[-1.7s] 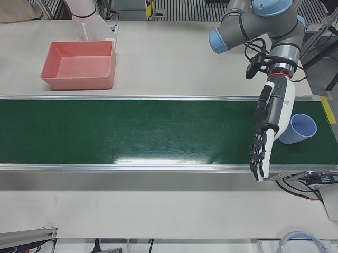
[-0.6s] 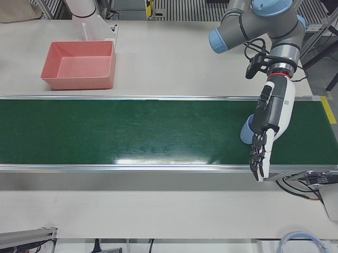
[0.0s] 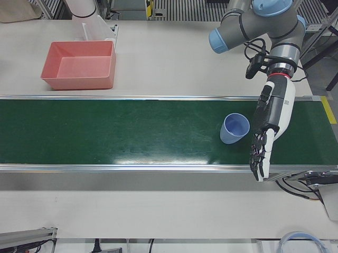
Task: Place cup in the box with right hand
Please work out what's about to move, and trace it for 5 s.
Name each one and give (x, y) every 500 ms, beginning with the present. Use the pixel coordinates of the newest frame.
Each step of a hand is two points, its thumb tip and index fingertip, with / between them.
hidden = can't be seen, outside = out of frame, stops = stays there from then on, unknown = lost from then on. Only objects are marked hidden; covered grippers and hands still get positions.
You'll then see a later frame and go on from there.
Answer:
blue plastic cup: (234, 128) (215, 128) (196, 128) (175, 128) (154, 128) (133, 128) (111, 128) (89, 128) (69, 127) (49, 127) (29, 127)

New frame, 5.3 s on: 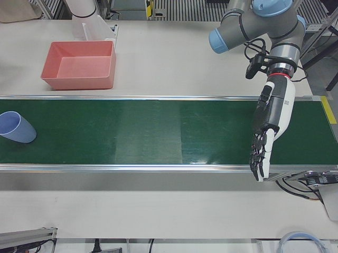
blue plastic cup: (16, 127) (2, 129) hidden hidden hidden hidden hidden hidden hidden hidden (51, 39)

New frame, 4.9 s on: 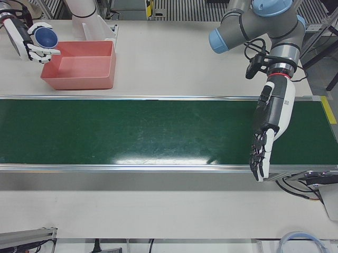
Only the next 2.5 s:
blue plastic cup: (45, 37) (65, 47) (72, 70) (74, 73) (75, 73) (77, 73)
left robot hand: (51, 27)/(60, 53) (48, 22)/(63, 59) (26, 24)/(39, 48) outside outside outside

